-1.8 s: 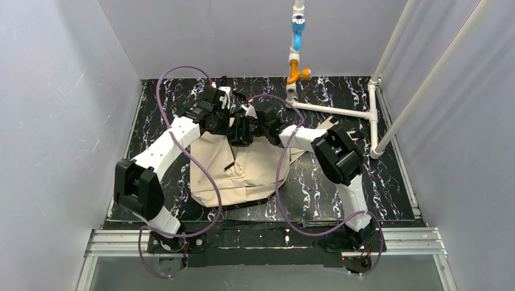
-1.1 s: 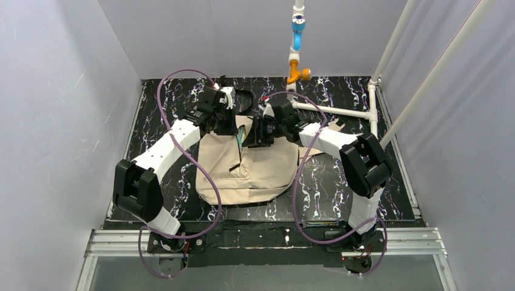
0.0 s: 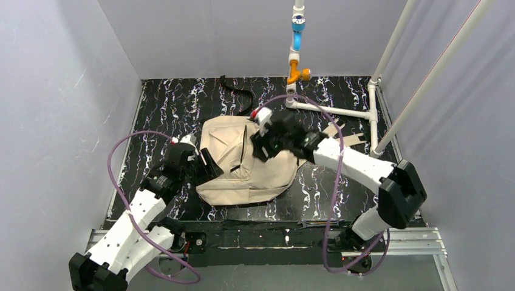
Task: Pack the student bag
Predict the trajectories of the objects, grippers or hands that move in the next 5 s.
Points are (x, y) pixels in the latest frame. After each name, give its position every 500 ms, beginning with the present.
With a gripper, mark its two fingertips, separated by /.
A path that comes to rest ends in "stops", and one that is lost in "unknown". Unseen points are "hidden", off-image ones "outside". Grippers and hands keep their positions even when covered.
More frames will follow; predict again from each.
beige backpack: (247, 161) (247, 161) (247, 161) (247, 159) (248, 158) (248, 158) (247, 157) (242, 150) (239, 144) stops
robot's left gripper: (210, 176)/(222, 171) (209, 185)/(223, 176) (211, 184)/(224, 175) (218, 182)/(225, 176) (216, 184)/(226, 177) (214, 186)/(226, 178) (211, 190)/(221, 183) (213, 183)/(227, 176) (232, 157)/(244, 156) (231, 145)/(240, 144) (236, 149)/(237, 149)
robot's right gripper: (253, 156)/(262, 147) (236, 177)/(237, 162) (232, 172)/(232, 170) (234, 165)/(234, 165) (236, 165)/(236, 165) (236, 157)/(236, 157) (237, 151)/(237, 151) (238, 129)/(238, 129) (232, 128)/(232, 128) stops

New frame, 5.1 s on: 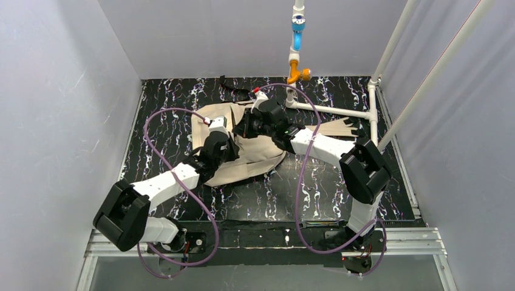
beige backpack: (239, 144) (238, 150) (237, 154) stops
white pipe frame with blue and orange taps: (362, 88) (362, 88) (362, 88) (362, 88) (371, 91) (377, 93) (373, 95) (377, 101) (381, 107) (380, 104) (377, 101)
robot's left gripper: (236, 148)/(237, 147) (232, 164)/(233, 164) (229, 168)/(230, 169) (227, 174)/(235, 175) (218, 154)/(238, 155) (199, 143)/(221, 147) (206, 143)/(229, 146) (205, 143)/(227, 147) (181, 130)/(206, 136) (183, 133)/(208, 138) (187, 136)/(212, 140)
robot's right gripper: (233, 130)/(233, 130) (228, 120)/(228, 120) (228, 109)/(228, 109) (229, 105)/(235, 103) (279, 121)/(301, 115) (293, 131)/(317, 123) (271, 142)/(286, 130) (251, 135)/(264, 121) (269, 140)/(285, 123) (259, 150)/(271, 132) (265, 159)/(276, 141)

